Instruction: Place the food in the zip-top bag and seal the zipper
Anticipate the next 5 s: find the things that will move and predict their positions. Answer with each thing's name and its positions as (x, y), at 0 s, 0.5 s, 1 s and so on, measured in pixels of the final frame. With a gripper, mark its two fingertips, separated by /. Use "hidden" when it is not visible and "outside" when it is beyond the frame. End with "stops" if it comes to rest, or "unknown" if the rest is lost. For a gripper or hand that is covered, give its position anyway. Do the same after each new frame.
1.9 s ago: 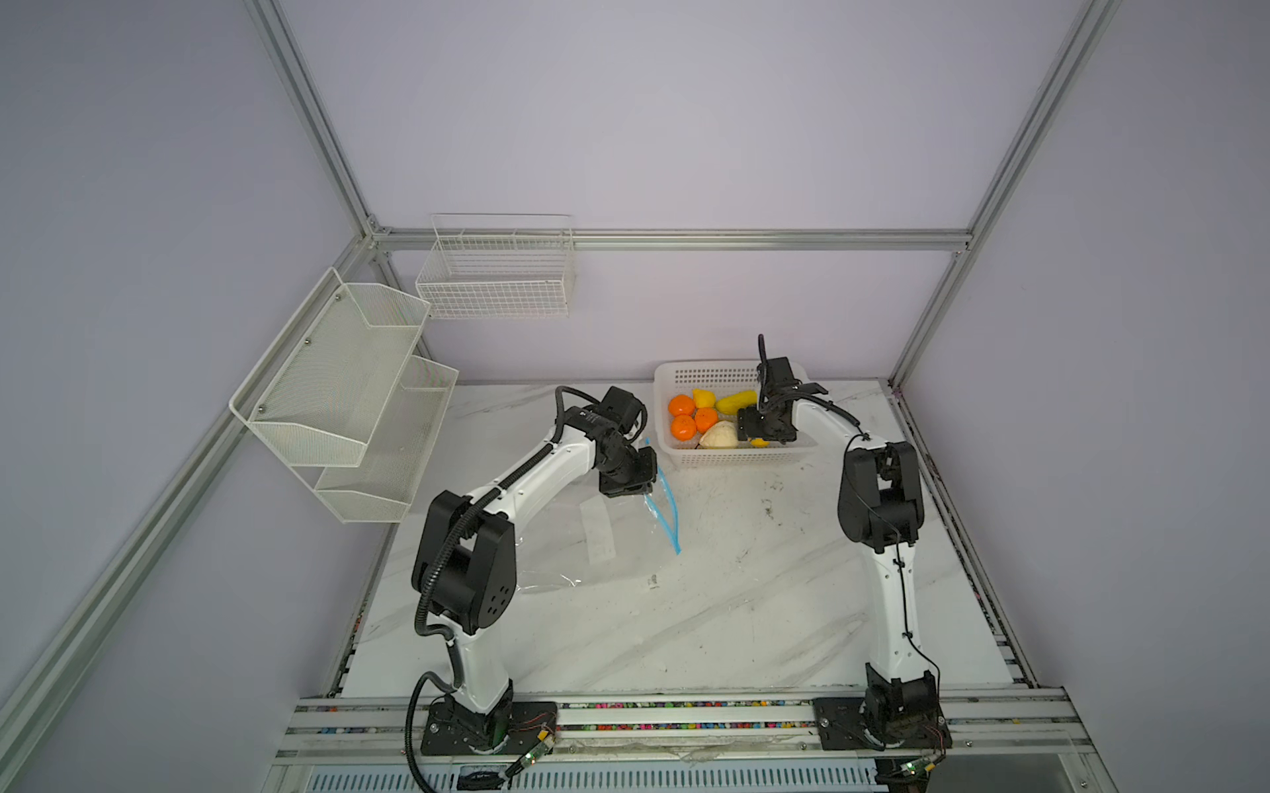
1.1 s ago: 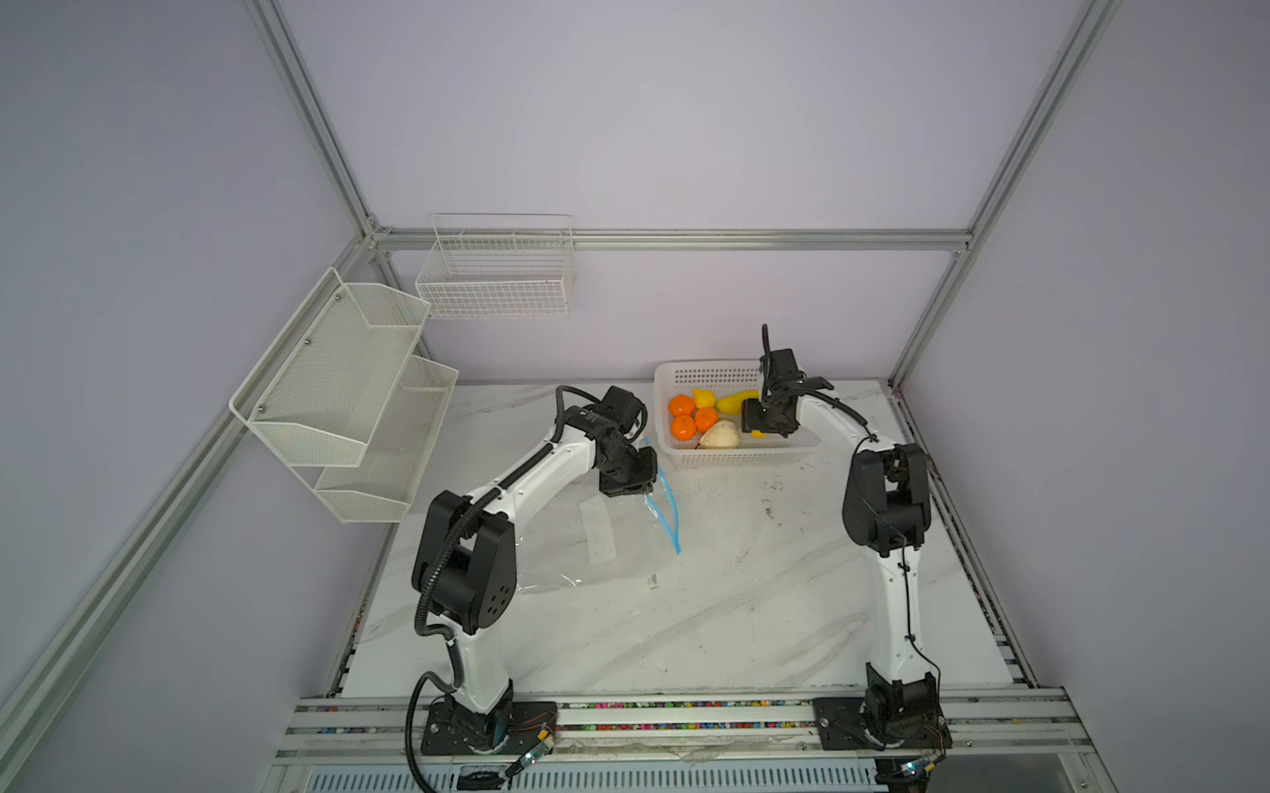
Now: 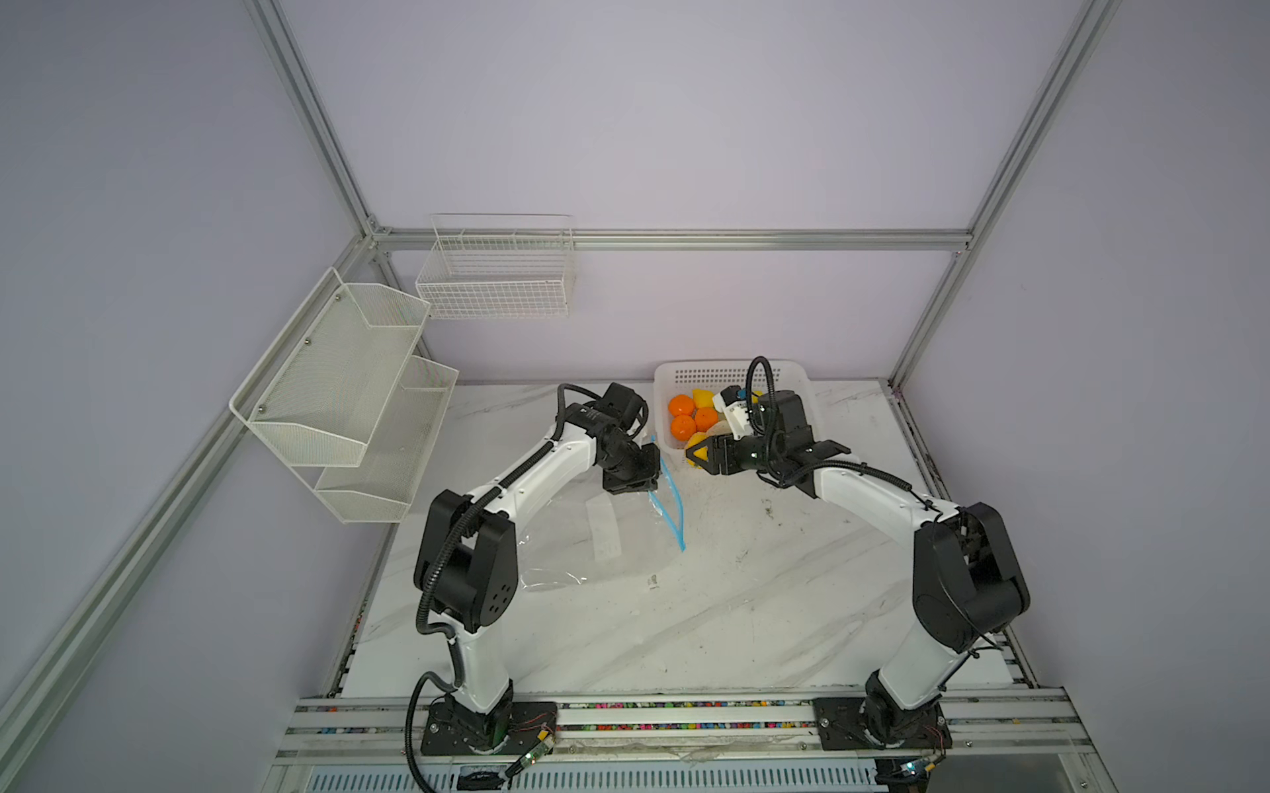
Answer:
clear zip-top bag with blue zipper: (597, 529) (597, 529) (599, 525) (600, 510) (603, 500) (611, 510) (609, 504) (609, 502) (605, 504) (600, 507) (591, 514)
yellow peach: (698, 450) (681, 472) (677, 483) (672, 490) (671, 493) (673, 488) (667, 500) (659, 513) (645, 518) (632, 522) (617, 531)
robot's right gripper: (690, 452)/(708, 448) (670, 477)/(686, 471) (666, 494)/(681, 487) (660, 502)/(675, 494) (660, 503)/(675, 496) (659, 494)/(674, 487) (654, 501)/(673, 492) (655, 501)/(678, 491) (666, 482)/(691, 475) (669, 499)/(685, 500) (662, 491)/(666, 492)

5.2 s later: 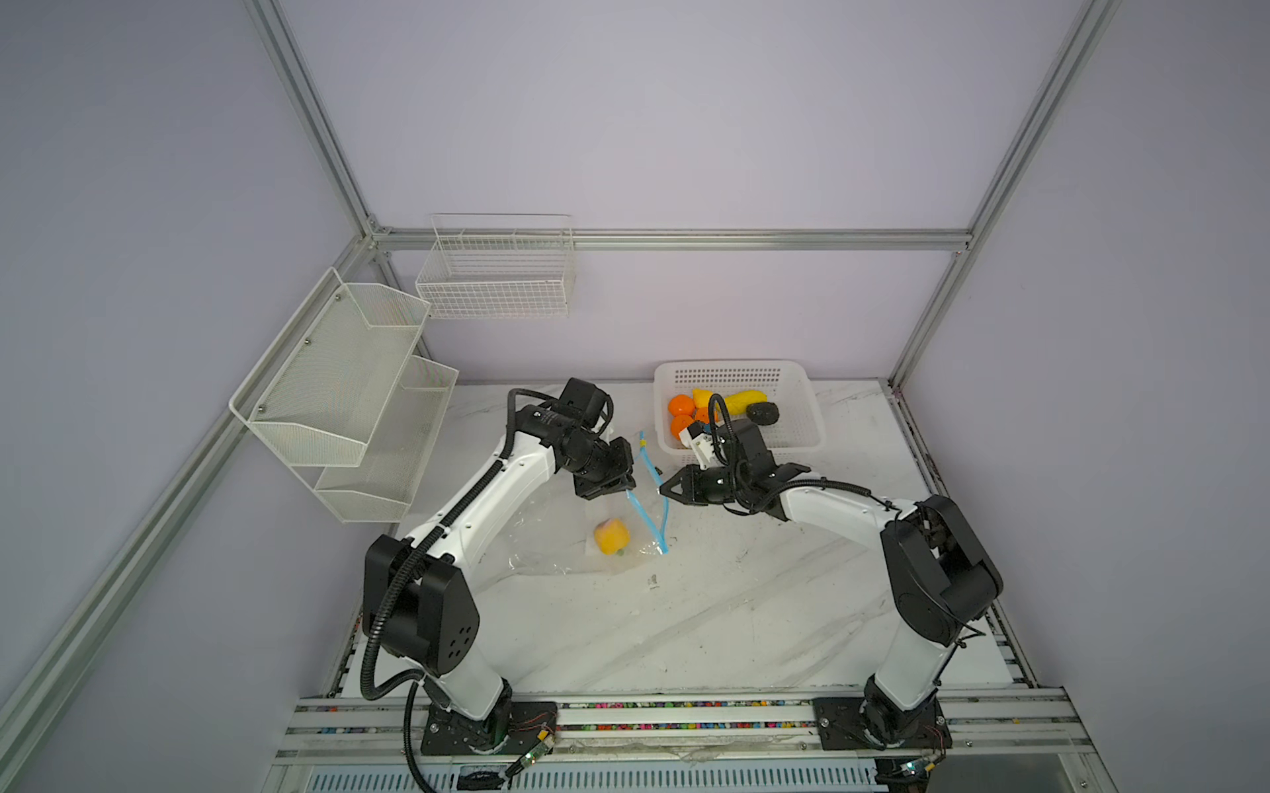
robot's left gripper: (633, 486)/(634, 485) (628, 465)/(629, 464) (631, 446)/(631, 445) (639, 463)/(640, 463) (649, 473)/(650, 473) (655, 472)/(655, 471) stops
robot's right gripper: (660, 490)/(664, 490) (654, 463)/(657, 463) (661, 460)/(663, 460) (665, 472)/(672, 472) (684, 448)/(705, 448) (732, 399)/(758, 401) (745, 407)/(782, 407) (744, 407)/(782, 408) (747, 408)/(778, 409) (748, 408)/(776, 409) (753, 400)/(782, 401)

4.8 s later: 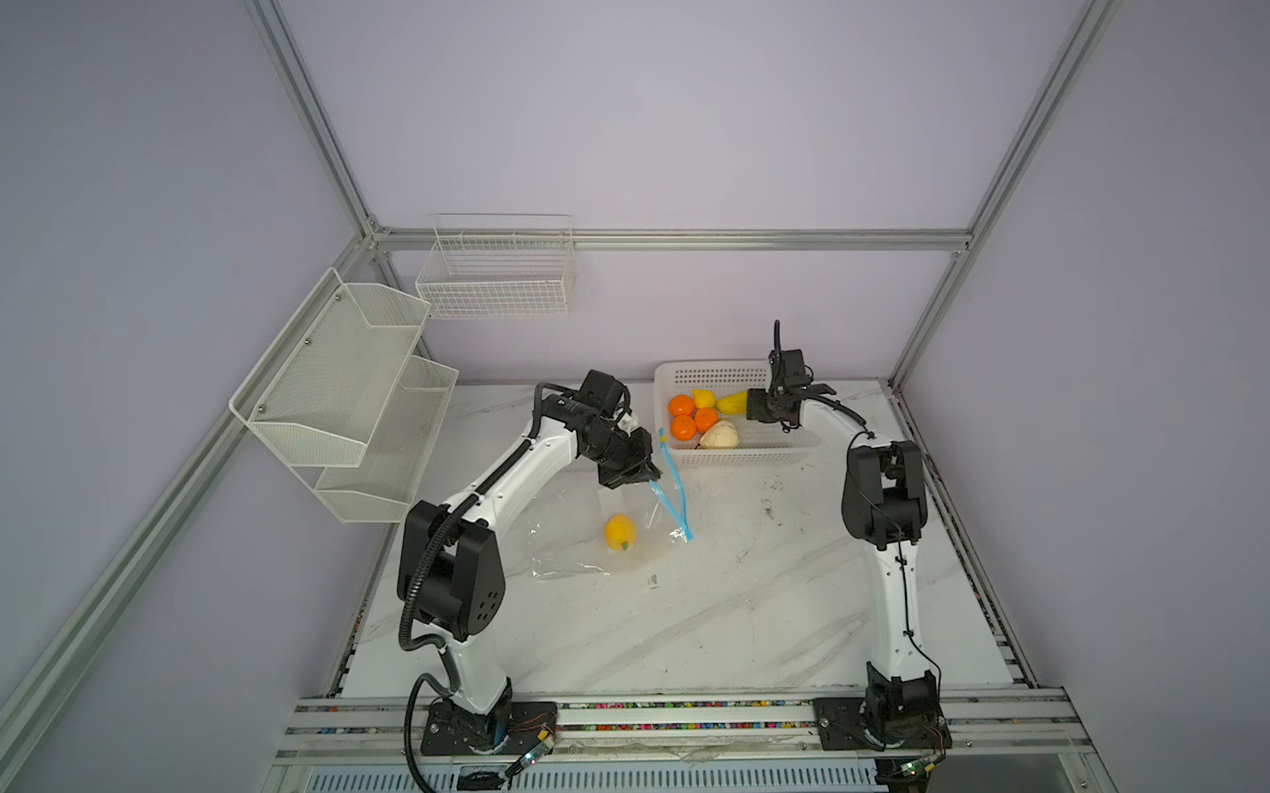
clear zip-top bag with blue zipper: (605, 519) (605, 519) (603, 519) (608, 517) (614, 512) (615, 504) stops
yellow peach: (619, 531) (619, 531) (617, 533) (622, 529) (630, 524) (629, 519) (629, 516) (617, 514) (601, 512) stops
dark avocado: (762, 410) (766, 402) (730, 420) (691, 461) (682, 473) (671, 481) (660, 489) (647, 500) (631, 512) stops
robot's right gripper: (751, 405)/(779, 406) (756, 397)/(785, 399) (715, 415)/(739, 415) (676, 460)/(692, 458) (667, 473)/(683, 471) (655, 480)/(671, 476) (645, 490)/(663, 486) (642, 485)/(665, 479) (668, 440)/(690, 437) (705, 403)/(731, 404) (709, 422)/(739, 422)

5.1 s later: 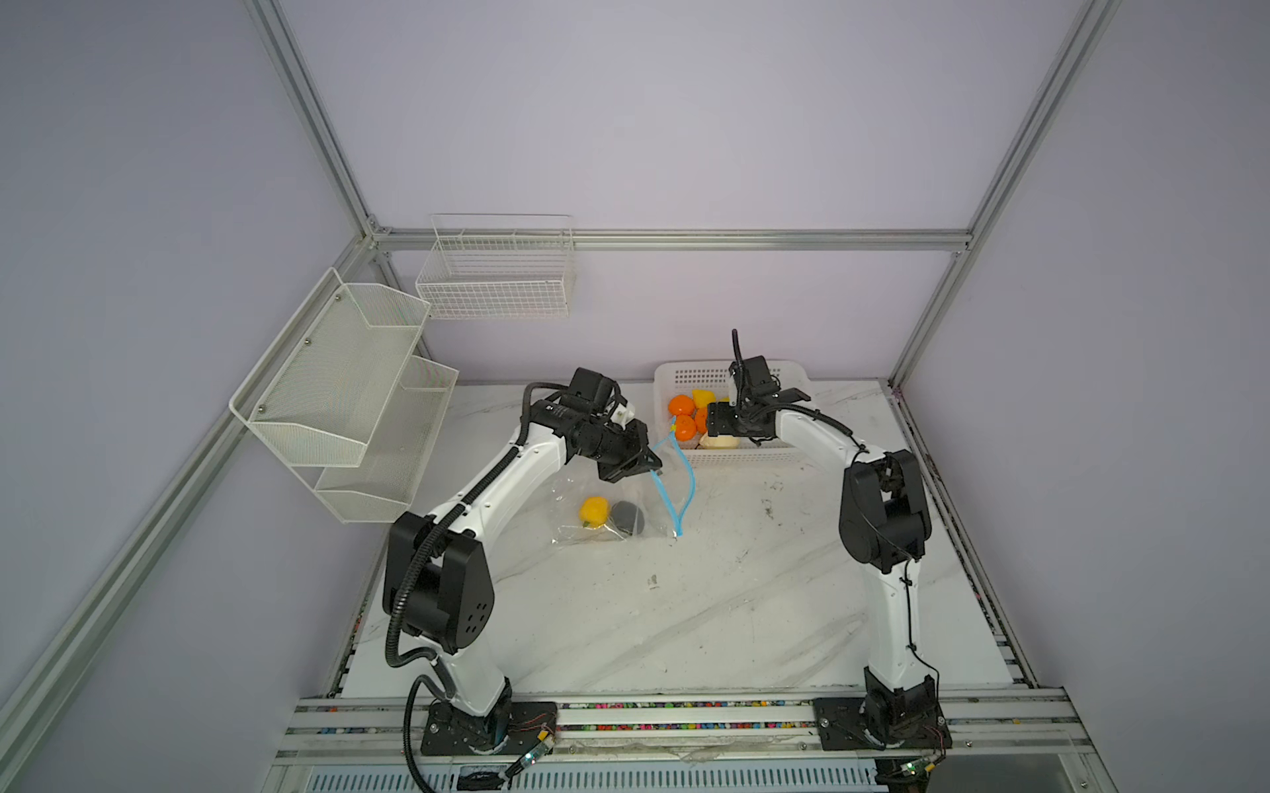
cream pear: (720, 434) (720, 434) (722, 432) (737, 427) (743, 422) (747, 417) (749, 413) (726, 426) (688, 455) (682, 469) (676, 482)
robot's right gripper: (707, 423)/(739, 423) (703, 432)/(736, 432) (709, 427)/(739, 427) (731, 421)/(758, 423) (736, 416)/(764, 417) (741, 407)/(769, 409) (744, 404)/(773, 406) (727, 417)/(754, 418) (686, 449)/(712, 447) (676, 468)/(702, 463) (671, 477)/(697, 470)

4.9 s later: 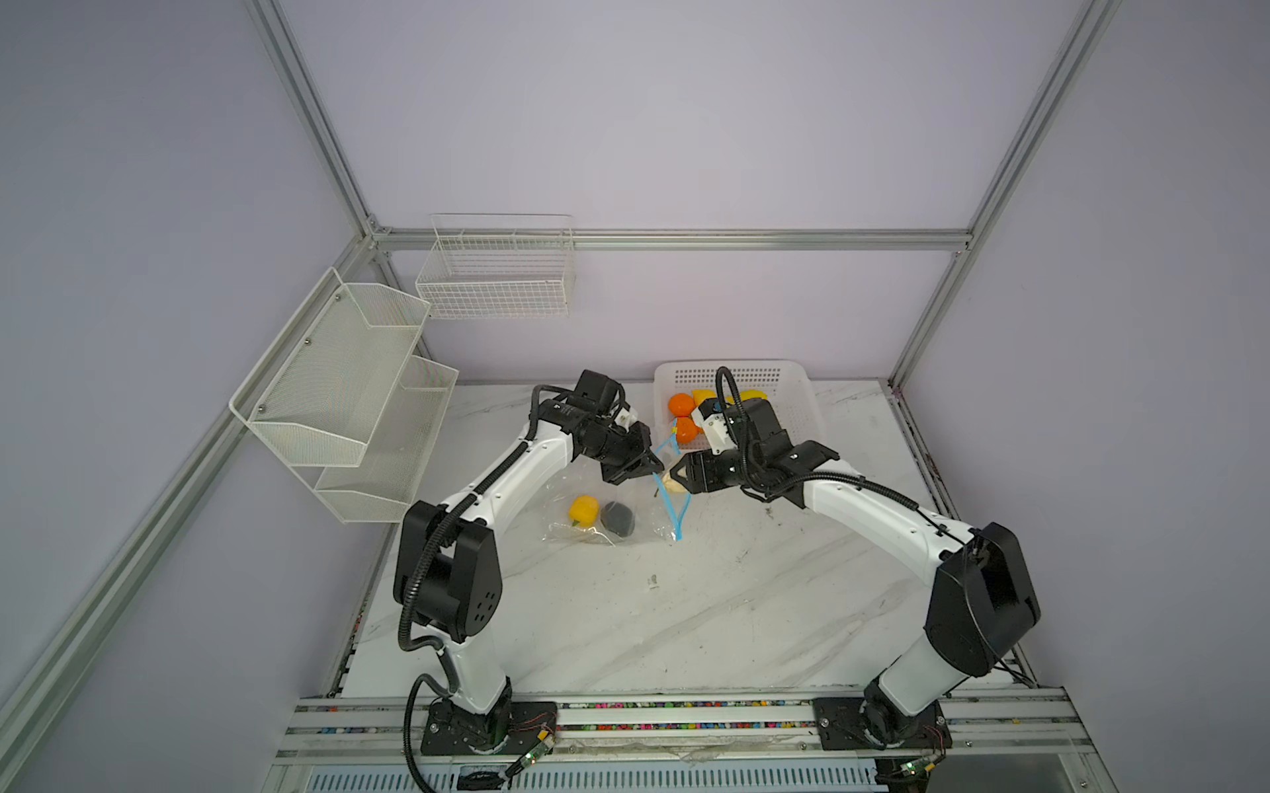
cream pear: (677, 480) (673, 492) (663, 503) (653, 508) (643, 513) stops
robot's right gripper: (672, 474)/(698, 468) (666, 487)/(691, 480) (661, 489)/(689, 481) (660, 489)/(690, 481) (669, 475)/(699, 466) (685, 461)/(715, 455) (690, 456)/(720, 450) (702, 425)/(732, 423) (706, 413)/(735, 411) (698, 411)/(725, 409) (696, 411)/(721, 408)

